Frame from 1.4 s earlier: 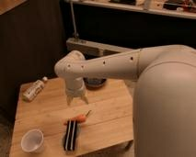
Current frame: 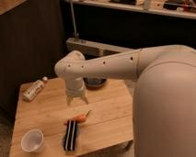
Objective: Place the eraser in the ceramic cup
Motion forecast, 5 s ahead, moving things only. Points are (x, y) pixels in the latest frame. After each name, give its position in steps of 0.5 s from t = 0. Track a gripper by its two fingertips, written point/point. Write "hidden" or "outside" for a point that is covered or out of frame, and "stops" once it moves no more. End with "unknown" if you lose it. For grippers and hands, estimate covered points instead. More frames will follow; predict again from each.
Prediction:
black and white striped eraser: (70, 135) (70, 135) (70, 135) (70, 135) (70, 135) (70, 135) (70, 135) (70, 135) (70, 134) (67, 130) (61, 122)
robot's right gripper: (69, 104)/(88, 102) (68, 104)/(88, 102) (67, 104)/(87, 102) (62, 113)/(82, 111) (62, 118)/(82, 117) (62, 123)/(81, 121) (61, 123)/(80, 122) (61, 124)/(79, 123) (64, 124)/(76, 123) (65, 123)/(72, 122) (60, 111)/(67, 111)

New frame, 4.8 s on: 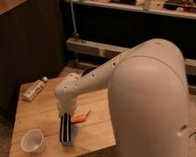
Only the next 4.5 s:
black and white striped eraser: (66, 127) (53, 113) (37, 117) (32, 121) (26, 125) (26, 129) (26, 131) (27, 132) (27, 133) (28, 134)
robot's right gripper: (63, 118)/(70, 117) (52, 103)/(60, 102) (32, 101)/(41, 98) (18, 110)/(27, 105) (14, 111)/(23, 106) (13, 115)/(21, 110) (15, 119)/(22, 114) (15, 122)/(21, 116) (10, 128)/(23, 115) (7, 133)/(27, 111)

